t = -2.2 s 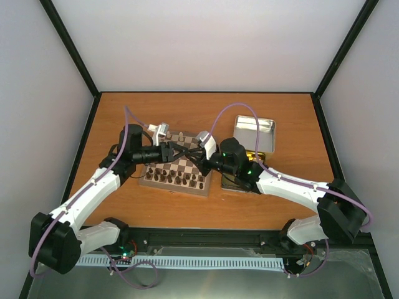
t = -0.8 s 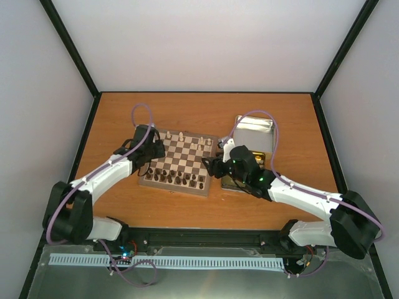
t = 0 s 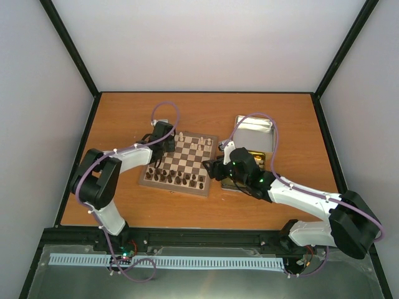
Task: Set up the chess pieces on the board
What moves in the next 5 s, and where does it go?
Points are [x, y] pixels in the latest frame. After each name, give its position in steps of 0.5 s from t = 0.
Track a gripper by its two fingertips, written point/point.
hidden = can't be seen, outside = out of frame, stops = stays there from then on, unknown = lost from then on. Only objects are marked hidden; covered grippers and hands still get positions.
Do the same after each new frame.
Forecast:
left gripper: [167, 144]/[166, 146] [168, 141]/[167, 145] [167, 137]/[166, 141] [165, 130]/[164, 136] [163, 127]/[162, 132] [168, 131]/[167, 136] stops
right gripper: [202, 163]/[216, 156] [202, 163]/[216, 157] [210, 159]/[223, 154] [224, 155]/[233, 152] [243, 167]/[251, 165] [246, 169]/[255, 170] [245, 170]/[254, 172] [242, 172]/[250, 175] [241, 174]/[248, 175] [242, 173]/[248, 174] [242, 172]/[249, 172]

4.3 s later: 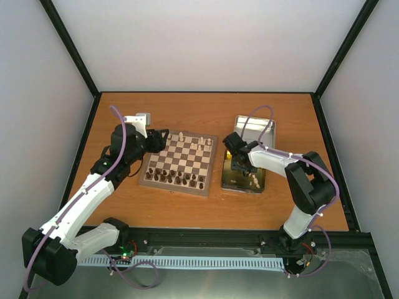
white rook: hidden hidden [249, 173] [247, 173] hidden hidden hidden [231, 156] stops
left gripper: [169, 130]/[168, 135] [169, 130]/[168, 135] [170, 130]/[168, 135] [170, 130]/[169, 135] [177, 132]/[176, 137] [189, 136]/[187, 140] [212, 143]/[211, 146] [226, 149]/[225, 152] [233, 151]/[232, 155] [232, 151]/[232, 154] [226, 150]/[226, 152]
right gripper: [242, 174]/[248, 175] [242, 173]/[248, 173] [242, 172]/[249, 171] [243, 172]/[248, 171] [242, 169]/[246, 168] [241, 163]/[244, 162] [236, 159]/[238, 157] [232, 159]/[234, 157] [231, 160]/[234, 157] [233, 162]/[238, 158] [234, 165]/[240, 160]

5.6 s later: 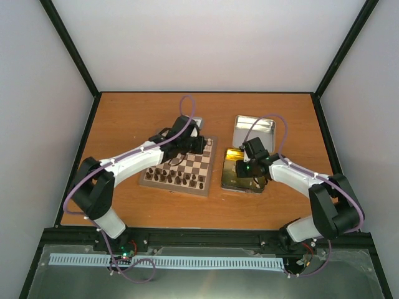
left gripper: [206, 145]/[205, 147] [178, 148]/[177, 151] [169, 139]/[168, 142] [163, 134]/[163, 136] [162, 132]/[162, 135] [162, 131]/[161, 135] [163, 117]/[163, 123] [168, 118]/[168, 123] [172, 124]/[171, 128] [177, 131]/[176, 135] [165, 130]/[164, 134]
right gripper: [236, 171]/[238, 164] [235, 171]/[237, 164] [236, 170]/[237, 164] [235, 170]/[237, 164] [235, 170]/[237, 164] [235, 170]/[237, 164] [236, 172]/[238, 165] [236, 172]/[238, 166] [235, 171]/[237, 167] [233, 158]/[235, 155] [213, 152]/[215, 149]

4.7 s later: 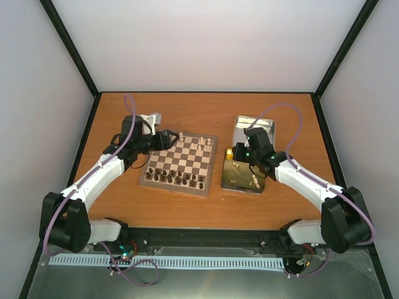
left gripper: [179, 135]/[178, 138] [157, 127]/[156, 131] [141, 124]/[141, 129] [141, 124]/[140, 129] [142, 124]/[141, 129] [142, 124]/[142, 129] [145, 125]/[144, 130] [153, 125]/[152, 130] [162, 124]/[162, 129] [164, 125]/[164, 130] [172, 128]/[171, 133]
right gripper: [232, 151]/[234, 149] [202, 152]/[204, 149] [183, 151]/[185, 148] [185, 147]/[187, 145] [185, 147]/[188, 143] [183, 147]/[186, 143] [192, 149]/[195, 145] [229, 164]/[232, 160] [234, 170]/[237, 165] stops

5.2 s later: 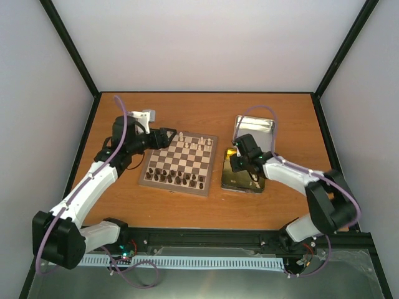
white pawn: hidden [201, 153] [192, 150] [191, 147] [193, 145] hidden hidden hidden hidden hidden hidden
left gripper: [176, 130]/[176, 134] [194, 137]/[194, 141] [197, 142]/[197, 146] [196, 143]/[195, 146] [191, 144]/[190, 147] [171, 147]/[170, 149] [174, 146]/[174, 149] [174, 144]/[173, 147] [174, 142]/[173, 146] [175, 138]/[174, 143] [177, 134]/[176, 139]
right gripper: [233, 167]/[234, 164] [201, 156]/[204, 153] [192, 153]/[194, 149] [190, 150]/[193, 146] [192, 152]/[201, 144] [209, 155]/[220, 150] [215, 156]/[226, 152] [216, 156]/[227, 153] [216, 156]/[227, 153] [226, 162]/[236, 160] [236, 168]/[246, 169]

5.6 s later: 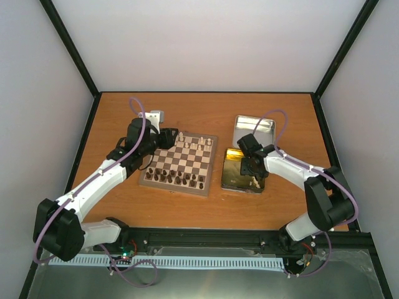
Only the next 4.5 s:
tall white chess piece: [255, 179] [252, 179] [249, 178] [247, 178] [244, 178] [241, 177] [238, 177] [236, 176] hidden [238, 179]
right gripper: [248, 175]/[257, 179] [247, 175]/[257, 179] [246, 175]/[256, 179] [246, 175]/[256, 179] [245, 175]/[255, 179] [244, 176]/[254, 179] [243, 176]/[254, 179] [239, 177]/[249, 179] [234, 179]/[240, 178] [234, 178]/[240, 176]

